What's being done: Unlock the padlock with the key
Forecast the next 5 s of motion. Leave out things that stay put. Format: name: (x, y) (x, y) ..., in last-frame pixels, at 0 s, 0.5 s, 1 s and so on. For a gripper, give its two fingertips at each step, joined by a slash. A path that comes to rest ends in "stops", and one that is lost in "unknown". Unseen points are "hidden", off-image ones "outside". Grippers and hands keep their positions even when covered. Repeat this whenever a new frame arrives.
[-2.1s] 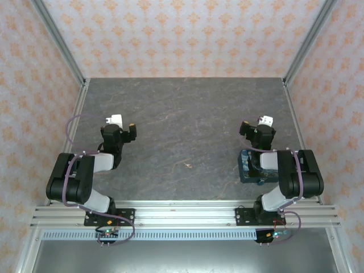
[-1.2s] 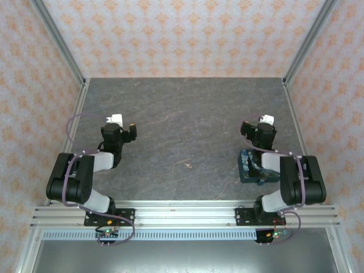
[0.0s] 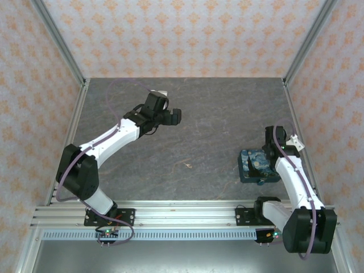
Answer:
blue Starry Night tin box: (259, 166) (247, 161) (235, 157) (227, 154) (221, 149) (209, 134) (204, 126) (200, 128) (192, 134) (189, 137) (188, 137)
small teal padlock: (261, 182) hidden hidden hidden hidden hidden (206, 140) (204, 141) (197, 147) (193, 151) (191, 151)
robot's left gripper: (156, 112)/(176, 114) (158, 114)/(178, 115) (160, 115)/(180, 115) (162, 117)/(181, 116) (162, 116)/(182, 116) (161, 117)/(181, 116) (157, 122)/(176, 118) (152, 118)/(170, 113) (153, 119)/(171, 113) (157, 134)/(175, 129) (165, 132)/(181, 125)
robot's right gripper: (274, 149)/(289, 166) (252, 139)/(264, 153) (224, 127)/(236, 140) (235, 146)/(248, 159) (221, 148)/(231, 161) (200, 127)/(208, 140) (225, 106)/(232, 120) (215, 101)/(223, 110) (198, 120)/(206, 127) (201, 122)/(210, 130) (199, 123)/(207, 132)

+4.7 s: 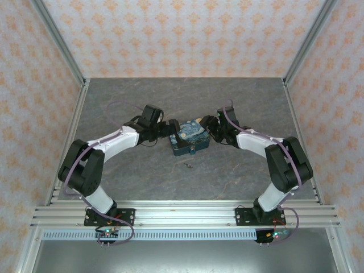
robot's left gripper: (160, 134)/(177, 128) (167, 128)/(183, 121) (169, 126)/(185, 119) (164, 123)/(179, 115) (152, 122)/(169, 114) (151, 124)/(167, 116) (148, 127)/(164, 119) stops
robot's right gripper: (202, 123)/(210, 132) (199, 124)/(206, 133) (200, 126)/(207, 135) (207, 120)/(220, 132) (192, 152)/(204, 155) (185, 161)/(195, 162) (183, 163)/(192, 163) (185, 165)/(193, 165) (186, 164)/(195, 165) (181, 161)/(190, 160) (183, 163)/(191, 162)

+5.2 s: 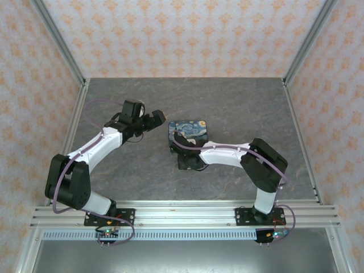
small metal keys on a ring: hidden hidden hidden hidden hidden hidden (193, 157) (194, 152) (195, 148) stops
robot's left gripper: (147, 127)/(162, 118) (147, 127)/(163, 118) (147, 127)/(163, 118) (147, 127)/(163, 118) (147, 127)/(162, 118) (148, 127)/(163, 117) (159, 127)/(173, 117) (184, 131)/(192, 127) (193, 137)/(198, 135) (195, 139)/(198, 138) (197, 140)/(198, 139)
robot's right gripper: (183, 164)/(192, 163) (183, 169)/(192, 168) (185, 166)/(194, 165) (187, 166)/(193, 165) (187, 166)/(187, 166) (193, 164)/(193, 164) (198, 152)/(198, 152) (198, 146)/(198, 146) stops

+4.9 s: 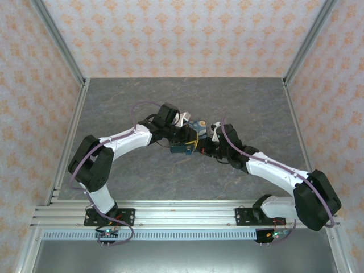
small metal keys on a ring: (195, 147) (196, 145) (200, 119) (198, 98) (196, 90) (198, 91) (198, 93) (198, 93) stops
robot's left gripper: (197, 140)/(198, 139) (197, 140)/(197, 140) (200, 116)/(200, 116) (197, 92)/(197, 92) (195, 83)/(195, 83) (197, 85)/(197, 85) (197, 85)/(197, 85) (197, 86)/(197, 86) (197, 87)/(197, 87) (197, 87)/(197, 87) (195, 89)/(195, 89)
robot's right gripper: (197, 145)/(197, 145) (197, 143)/(200, 144) (208, 118)/(212, 124) (206, 99)/(209, 105) (207, 90)/(209, 95) (201, 86)/(203, 90) (200, 87)/(201, 90) (199, 89)/(199, 92) (197, 90)/(198, 92) stops

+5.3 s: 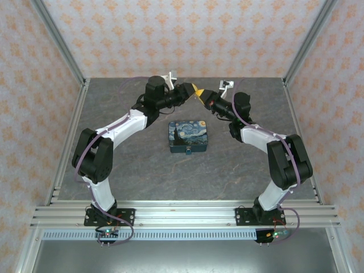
small metal keys on a ring: (196, 96) (197, 101) (193, 110) (191, 113) (191, 113) (191, 112) (191, 111) (193, 106) (195, 100) (196, 97) (195, 96)
robot's left gripper: (193, 91)/(196, 88) (178, 92)/(190, 83) (169, 115)/(181, 107) (180, 109)/(185, 104) (187, 108)/(191, 103) (189, 106)/(192, 102) (192, 105)/(192, 103) (193, 101)/(193, 101) (195, 91)/(195, 91) stops
robot's right gripper: (197, 93)/(197, 93) (199, 97)/(199, 97) (197, 107)/(197, 107) (193, 111)/(193, 111) (192, 109)/(192, 109) (192, 108)/(192, 108) (192, 107)/(192, 107) (197, 103)/(198, 109) (202, 94)/(203, 99) (195, 91)/(195, 95) (197, 91)/(197, 95)

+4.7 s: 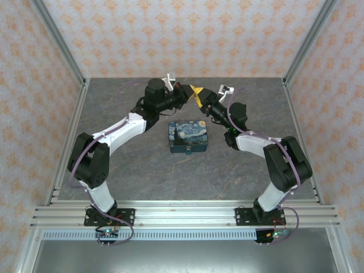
small metal keys on a ring: (195, 96) (196, 96) (195, 96) (195, 96) (195, 97) (195, 98) (196, 102) (198, 108) (199, 116) (200, 124) (197, 125)
robot's left gripper: (195, 90)/(195, 90) (195, 88)/(195, 88) (196, 87)/(196, 87) (196, 88)/(196, 88) (195, 88)/(195, 88) (195, 90)/(195, 90) (185, 96)/(191, 86) (168, 117)/(180, 107) (173, 156)/(188, 157) (178, 158)/(192, 161) (180, 150)/(195, 152)
robot's right gripper: (195, 90)/(195, 94) (197, 94)/(197, 97) (196, 93)/(196, 97) (196, 92)/(196, 94) (196, 93)/(196, 93) (196, 95)/(196, 95) (197, 98)/(197, 98) (199, 104)/(199, 104) (201, 114)/(201, 114) (202, 126)/(202, 126) (199, 126)/(199, 126)

